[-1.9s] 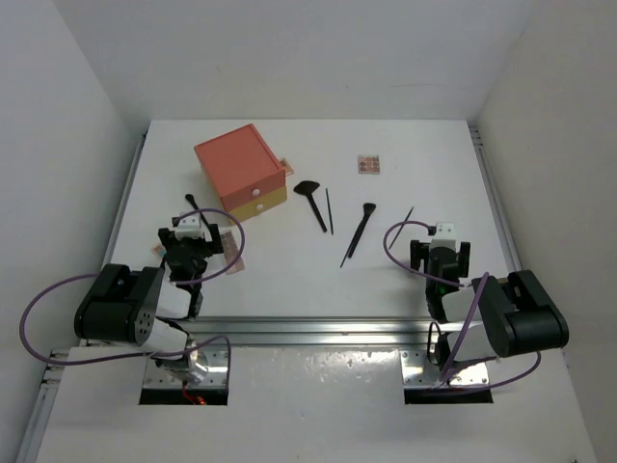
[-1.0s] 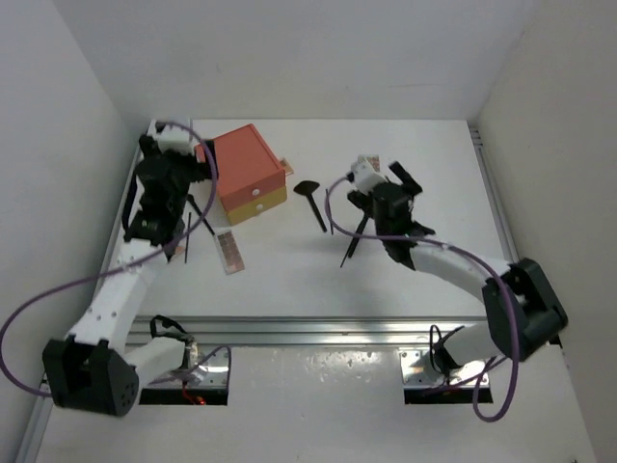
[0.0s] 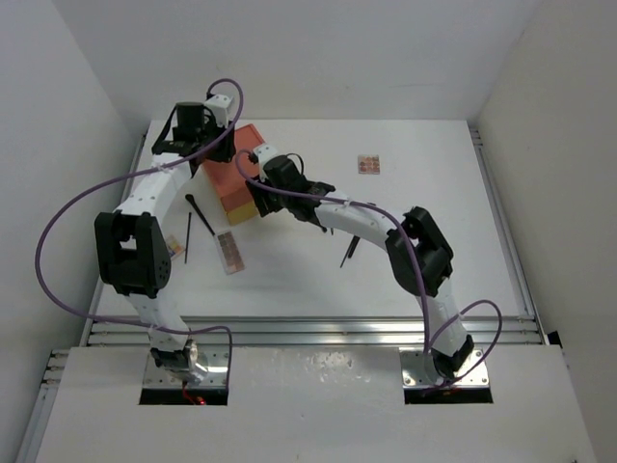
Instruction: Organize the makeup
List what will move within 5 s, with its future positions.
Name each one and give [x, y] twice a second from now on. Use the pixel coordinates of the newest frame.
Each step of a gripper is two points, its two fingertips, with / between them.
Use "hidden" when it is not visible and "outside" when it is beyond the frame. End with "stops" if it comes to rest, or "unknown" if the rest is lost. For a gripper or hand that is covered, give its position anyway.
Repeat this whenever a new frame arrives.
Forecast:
coral drawer with white knob: [242, 171] [242, 171] [241, 169] [241, 169] [250, 186] [260, 204] stops
thin black makeup brush: [188, 238] [188, 238] [188, 238] [188, 238] [188, 238] [188, 238] [188, 238] [188, 238] [190, 238] [191, 238] [181, 220]
robot's left gripper: [226, 148]/[235, 150] [228, 159]/[237, 161] [229, 160]/[237, 162] [230, 160]/[238, 162] [230, 160]/[238, 162] [226, 157]/[240, 160] [166, 128]/[190, 129] [187, 228]/[198, 228] [187, 234]/[197, 235] [194, 230]/[194, 230] [191, 221]/[191, 221]
robot's right gripper: [257, 202]/[274, 192] [255, 198]/[271, 190] [248, 191]/[262, 186] [254, 189]/[259, 187] [267, 209]/[272, 207] [268, 237]/[289, 224] [283, 251]/[311, 227] [321, 265]/[347, 241] [329, 258]/[358, 237] [333, 254]/[363, 236] [335, 254]/[366, 237]

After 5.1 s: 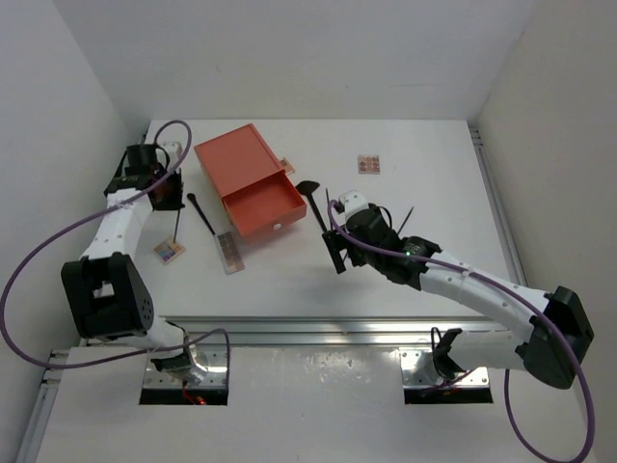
thin black makeup brush: [178, 215] [244, 168] [265, 209] [271, 210] stops
small round-headed black brush: [201, 214] [201, 214] [201, 214] [201, 214] [201, 214] [191, 218] [187, 219] [177, 153] [259, 178] [258, 206] [269, 211]
robot's left gripper: [182, 205]/[182, 205] [253, 158]/[253, 158] [264, 193]/[273, 202] [199, 149]/[216, 147] [185, 216]/[201, 206] [187, 220]/[202, 211] [189, 217]/[189, 217] [173, 147]/[174, 147] [265, 176]/[266, 176] [263, 202]/[264, 203] [257, 198]/[267, 206]
robot's right gripper: [334, 254]/[365, 237] [335, 253]/[365, 237] [336, 257]/[367, 240] [337, 262]/[368, 244] [334, 260]/[364, 243] [336, 263]/[367, 246] [338, 262]/[369, 245] [370, 240]/[395, 238] [395, 235]/[414, 239] [395, 229]/[414, 235] [394, 227]/[410, 232]

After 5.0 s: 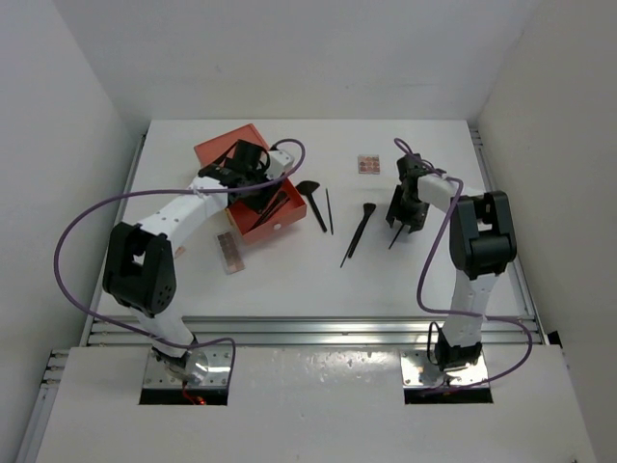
thin black makeup brush: [401, 228] [399, 228] [397, 206] [285, 186] [268, 193] [268, 206] [268, 213] stops
large black powder brush: [362, 230] [362, 230] [362, 230] [362, 230] [362, 230] [362, 230] [362, 230] [362, 230] [362, 230] [369, 231] [374, 235]
robot's left gripper: [257, 198]/[267, 206] [246, 151]/[260, 158] [221, 147]/[236, 152] [208, 154]/[224, 157] [208, 157]/[224, 160] [210, 157]/[226, 159] [206, 156]/[223, 159] [205, 156]/[221, 160] stops
robot's right gripper: [394, 227]/[410, 232] [401, 228]/[402, 228] [398, 204]/[398, 204] [285, 181]/[286, 182] [269, 188]/[270, 189] [253, 190]/[266, 194] [338, 175]/[351, 177] [358, 222]/[366, 223] [359, 228]/[366, 230] [366, 231]/[372, 233] [373, 234]/[377, 236]

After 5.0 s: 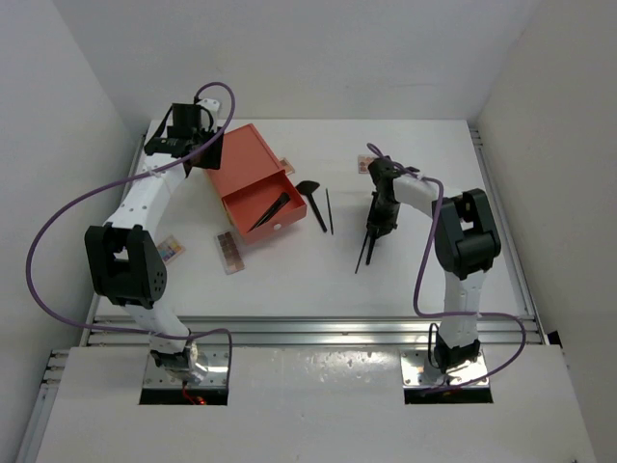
large black powder brush: [374, 235] [381, 235] [359, 213] [296, 181] [265, 192] [266, 203] [267, 208] stops
thin black makeup brush: [362, 249] [362, 249] [362, 249] [362, 249] [362, 249] [362, 249] [362, 249] [362, 249] [362, 249] [351, 232] [317, 183]
robot's right gripper: [373, 235]/[378, 237] [377, 241]/[383, 242] [386, 218]/[388, 219] [280, 176]/[282, 177] [265, 188]/[267, 189] [255, 192]/[268, 199] [297, 173]/[316, 174] [351, 214]/[366, 216] [359, 237]/[373, 239] [366, 246]/[367, 246] [342, 185]/[342, 185]

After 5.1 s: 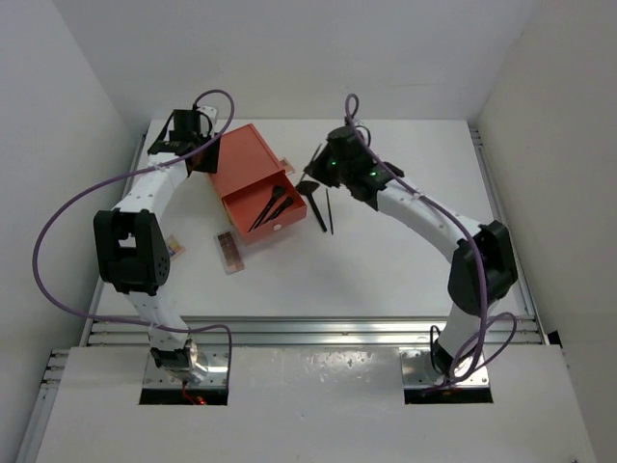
coral and yellow drawer box: [241, 174] [241, 174] [241, 174] [240, 174] [236, 175] [231, 177] stops
coral drawer with white knob: [262, 203] [262, 203] [262, 203] [261, 203] [258, 205] [254, 207] [251, 208] stops
thin black makeup brush: [273, 213] [273, 213] [273, 213] [272, 214] [270, 215] [266, 217] [262, 219] stops
small round-headed black brush: [273, 214] [273, 214] [273, 214] [272, 215] [270, 216] [267, 218] [263, 220] stops
thin black makeup brush: [268, 213] [268, 213] [268, 213] [268, 214] [265, 216] [261, 218] [258, 220] stops
large black powder brush: [267, 208] [267, 208] [267, 208] [267, 209] [264, 211] [260, 213] [257, 214] stops
thin black makeup brush: [308, 169] [257, 197] [259, 203] [255, 208] [252, 210] [248, 212] [245, 213] stops
thin black makeup brush: [330, 211] [330, 211] [330, 211] [330, 211] [330, 211] [330, 211] [334, 211] [343, 211] [315, 180] [266, 192] [250, 206]
robot's left gripper: [195, 163]/[212, 166] [195, 163]/[212, 166] [195, 163]/[212, 166] [194, 164]/[211, 167] [190, 166]/[207, 170] [185, 168]/[202, 173] [179, 169]/[196, 174] [179, 170]/[196, 174] [183, 172]/[200, 174] [190, 171]/[206, 172] [191, 171]/[207, 171]
robot's right gripper: [308, 170]/[309, 170] [262, 192]/[262, 192] [256, 188]/[271, 193] [277, 173]/[297, 174] [324, 194]/[339, 194] [326, 207]/[335, 206] [333, 210]/[334, 210] [344, 209]/[345, 209] [323, 165]/[324, 165] [258, 192]/[258, 192] [245, 196]/[259, 205]

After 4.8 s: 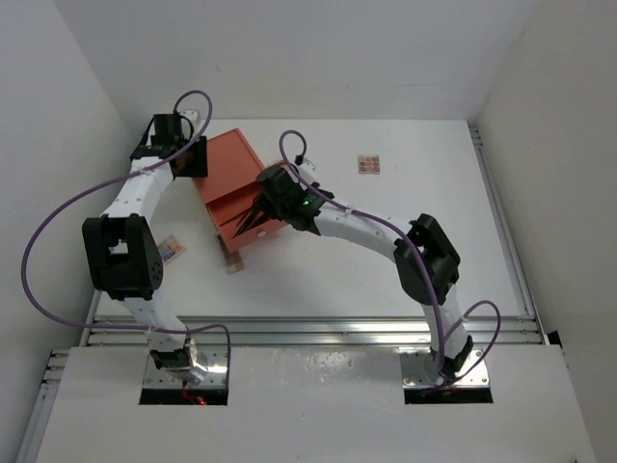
thin black makeup brush: [255, 205] [240, 207] stops
black fan brush: hidden [312, 203] [312, 203] [312, 203] [321, 197] [267, 158] [257, 186] [250, 200] [246, 205] stops
robot's right gripper: [256, 198]/[261, 202] [234, 182]/[256, 185] [310, 182]/[331, 182] [314, 218]/[329, 214] [327, 206]/[329, 206] [256, 176]/[257, 177] [251, 197]/[252, 198] [241, 213]/[243, 214] [224, 199]/[242, 212] [247, 203]/[248, 203] [267, 234]/[268, 233]

